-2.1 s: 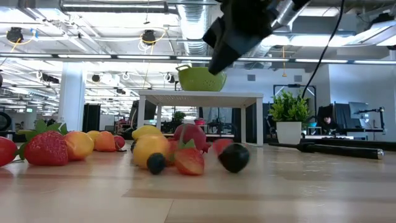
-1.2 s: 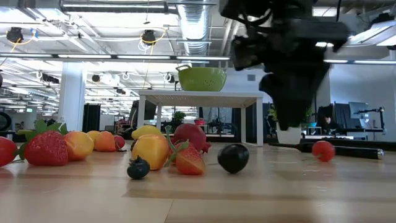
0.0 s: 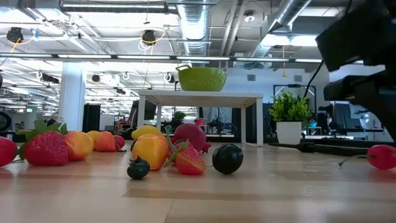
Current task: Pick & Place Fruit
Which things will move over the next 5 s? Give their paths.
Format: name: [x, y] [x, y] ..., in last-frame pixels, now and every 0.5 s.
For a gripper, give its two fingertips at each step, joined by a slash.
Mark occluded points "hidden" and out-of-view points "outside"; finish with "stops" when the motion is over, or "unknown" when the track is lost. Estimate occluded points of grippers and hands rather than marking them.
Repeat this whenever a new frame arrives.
red cherry: [382, 157] [387, 158] [389, 157] [394, 157] hidden hidden [315, 131] [199, 43] [196, 39] hidden hidden
black cherry: [228, 159] [236, 158] [228, 159] [234, 158] stops
robot's right gripper: outside outside/[395, 143] outside/[369, 158] outside/[373, 170] [392, 174]/[377, 169] [387, 170]/[387, 170] [286, 138]/[286, 138] [184, 29]/[184, 29] [189, 30]/[189, 30] [198, 55]/[198, 55] [198, 66]/[198, 66]

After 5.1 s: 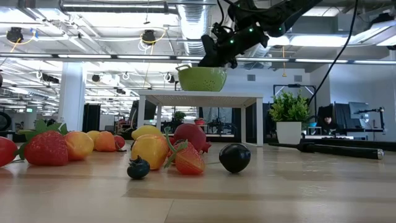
robot's right gripper: [198, 67]/[198, 67] [198, 67]/[200, 68] [187, 13]/[188, 15] outside outside/[231, 6] [270, 64]/[244, 90] [263, 144]/[239, 149] [251, 170]/[228, 168] [248, 169]/[229, 168] [241, 169]/[232, 168] [240, 169]/[232, 169]

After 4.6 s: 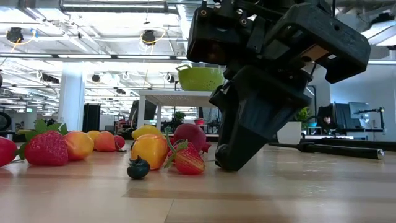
black cherry: [230, 157] [229, 157] [204, 71] [191, 31] hidden hidden hidden hidden hidden hidden hidden
robot's right gripper: [242, 169]/[231, 169] [241, 166]/[233, 166] [212, 59]/[208, 64] [183, 24]/[185, 25] [194, 64]/[197, 64] [199, 72]/[202, 72] [198, 50]/[204, 53] [232, 25]/[232, 26] [270, 17]/[270, 17] [309, 14]/[309, 14] [344, 12]/[343, 12]

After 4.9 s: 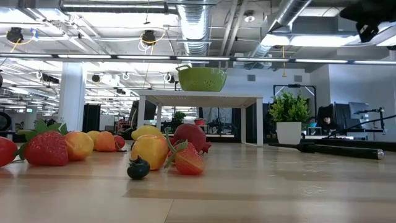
robot's left gripper: outside outside outside outside outside [184, 20]/[185, 5] [188, 50]/[194, 37] [165, 87]/[180, 82] [158, 110]/[174, 108] [153, 129]/[169, 132] [152, 141]/[168, 145]

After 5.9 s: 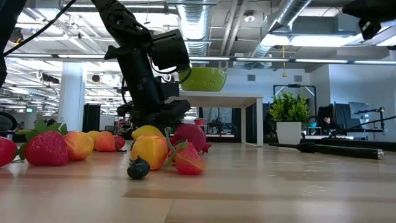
robot's left gripper: [159, 142]/[166, 143] [164, 138]/[171, 139] [197, 40]/[202, 34] [186, 7]/[190, 2] [192, 46]/[197, 43] [194, 62]/[199, 60] [192, 63]/[199, 61] [193, 31]/[199, 24] [184, 10]/outside [167, 19]/[161, 5] [143, 50]/[133, 40]

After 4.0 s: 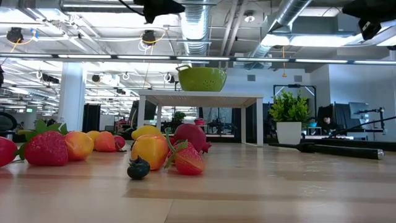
yellow-orange peach: [93, 140] [93, 140] [93, 140] [93, 140] [93, 140] [93, 140] [90, 140] [94, 132] [100, 121] [130, 72] [172, 7]
robot's left gripper: [184, 10]/outside [167, 19]/[161, 5] [143, 50]/[133, 40] [105, 94]/[88, 90] [102, 117]/[79, 119] [100, 138]/[74, 141] [102, 145]/[78, 148] [99, 145]/[85, 147] [99, 145]/[85, 146] [144, 76]/[138, 73] outside

